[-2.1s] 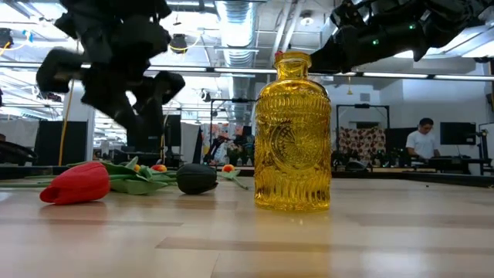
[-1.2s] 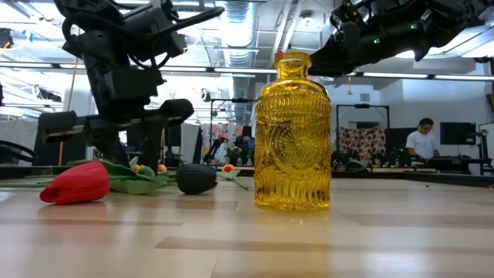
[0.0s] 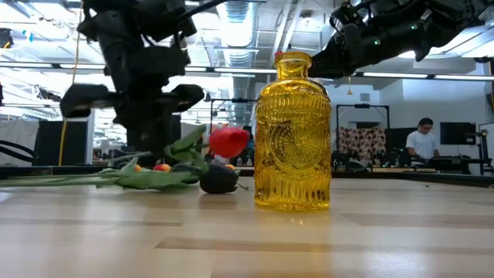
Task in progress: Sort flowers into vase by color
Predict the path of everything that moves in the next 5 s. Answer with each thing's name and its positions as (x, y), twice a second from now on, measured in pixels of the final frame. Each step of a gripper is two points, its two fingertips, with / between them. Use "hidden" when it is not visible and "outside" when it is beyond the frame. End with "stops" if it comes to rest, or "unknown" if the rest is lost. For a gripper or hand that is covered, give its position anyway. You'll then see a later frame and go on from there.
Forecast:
red tulip: (197, 146) (211, 118) (257, 76) (274, 46) (281, 22) (283, 19) (282, 21) (281, 26) (283, 29) (288, 31) (303, 29)
robot's left gripper: (164, 157)/(163, 157) (190, 128)/(189, 128) (251, 85)/(251, 85) (275, 46)/(275, 46) (281, 28)/(281, 28) (281, 29)/(281, 29) (278, 38)/(278, 38) (275, 48)/(275, 48) (275, 46)/(275, 46) (273, 47)/(276, 46) (264, 58)/(268, 59)
robot's right gripper: (296, 70)/(296, 74) (296, 70)/(296, 74) (297, 71)/(297, 75) (296, 62)/(295, 67) (289, 16)/(289, 25) (271, 18)/(271, 26) (270, 22)/(270, 27) (270, 24)/(270, 28) (270, 27)/(271, 30) (270, 29)/(270, 30) (295, 31)/(295, 32)

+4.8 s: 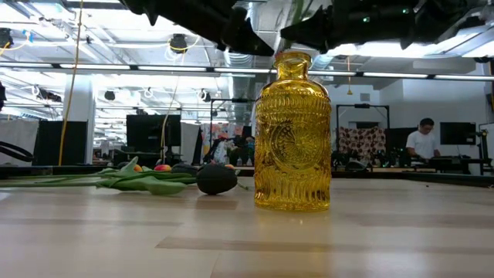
red tulip: (291, 32) (320, 26) (344, 22) (337, 36) (329, 48) (323, 63) (319, 73) stops
robot's left gripper: (268, 53)/(272, 53) (261, 65)/(265, 66) (260, 67)/(264, 68) (260, 68)/(264, 68) (260, 68)/(264, 68) (260, 68)/(264, 68) (260, 68)/(264, 68) (259, 67)/(263, 68) (229, 71)/(231, 70) (189, 112)/(186, 109) (164, 144)/(160, 143)
robot's right gripper: (280, 34)/(280, 35) (317, 31)/(318, 31) (335, 33)/(335, 33) (327, 47)/(328, 48) (316, 61)/(317, 61) (313, 64)/(315, 65) (311, 63)/(317, 66) (320, 70)/(328, 73) (329, 70)/(335, 72) (337, 71)/(343, 73) (344, 51)/(349, 57)

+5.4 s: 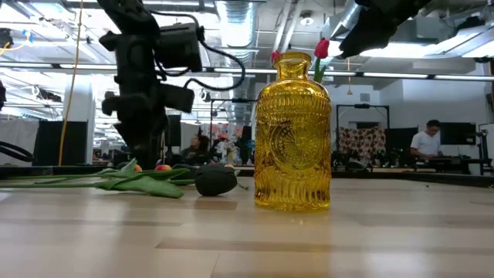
black tulip: (137, 175) (137, 175) (143, 167) (153, 128) (138, 74) (84, 47) (31, 20) (6, 5) stops
robot's left gripper: (151, 169)/(146, 169) (146, 187)/(142, 189) (156, 177)/(156, 178) (177, 140)/(177, 140) (181, 40)/(181, 40) outside outside outside outside outside outside
robot's right gripper: (339, 50)/(342, 57) (332, 58)/(334, 65) (325, 80)/(326, 84) (322, 85)/(324, 89) (322, 84)/(324, 88) (315, 78)/(317, 83) stops

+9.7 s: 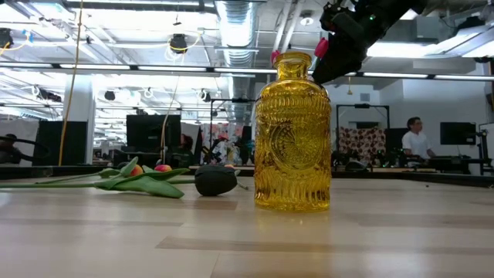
black tulip: hidden hidden hidden hidden hidden hidden hidden hidden (12, 40) (16, 42) (22, 42)

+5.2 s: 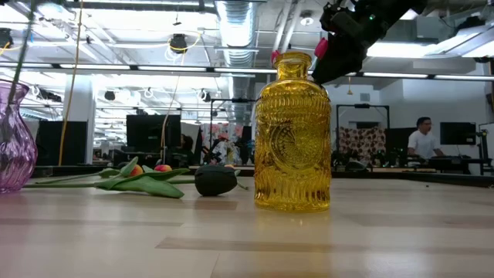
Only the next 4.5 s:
black tulip: (25, 42) (39, 41) stops
robot's left gripper: outside outside outside outside (101, 1)/outside (98, 18)/outside (94, 46)/(116, 32) (102, 84)/(124, 79) (102, 114)/(118, 114) (87, 154)/(103, 155)

